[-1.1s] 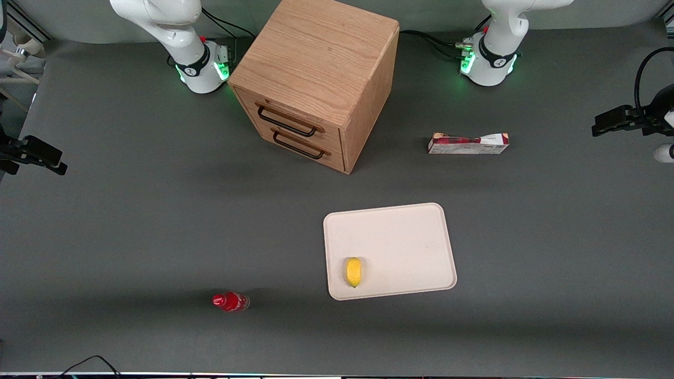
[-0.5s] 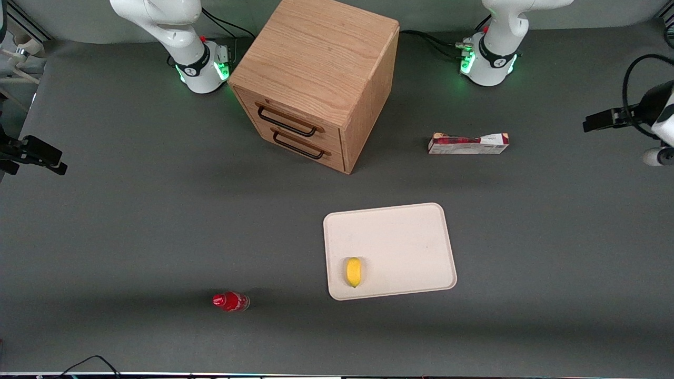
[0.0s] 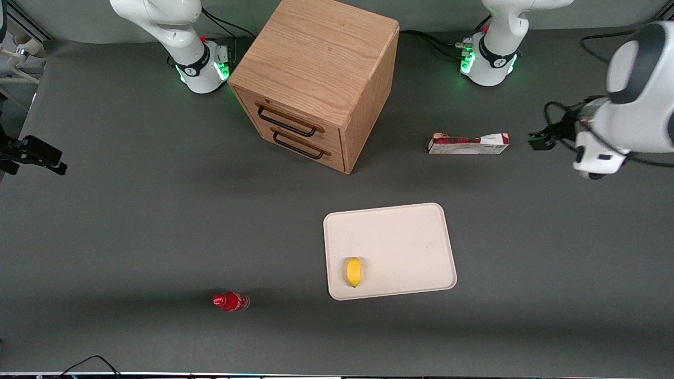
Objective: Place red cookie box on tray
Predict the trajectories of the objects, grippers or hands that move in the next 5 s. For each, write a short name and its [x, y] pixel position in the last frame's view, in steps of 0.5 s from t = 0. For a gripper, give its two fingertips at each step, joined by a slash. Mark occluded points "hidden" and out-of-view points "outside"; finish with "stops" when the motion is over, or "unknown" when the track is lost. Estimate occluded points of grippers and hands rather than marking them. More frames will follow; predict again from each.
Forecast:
red cookie box: [469, 143] [469, 143] [469, 143] [469, 143] [470, 145] [475, 153] [493, 178] [473, 205] [442, 234] [437, 240] [435, 243]
gripper: [533, 136]/[565, 112] [495, 148]/[515, 122] [479, 151]/[493, 126] [469, 152]/[481, 129] [469, 145]/[472, 140] [477, 152]/[478, 151] [502, 176]/[503, 175] [469, 208]/[470, 208] [444, 236]/[446, 236] [436, 246]/[446, 243] [436, 244]/[466, 236]

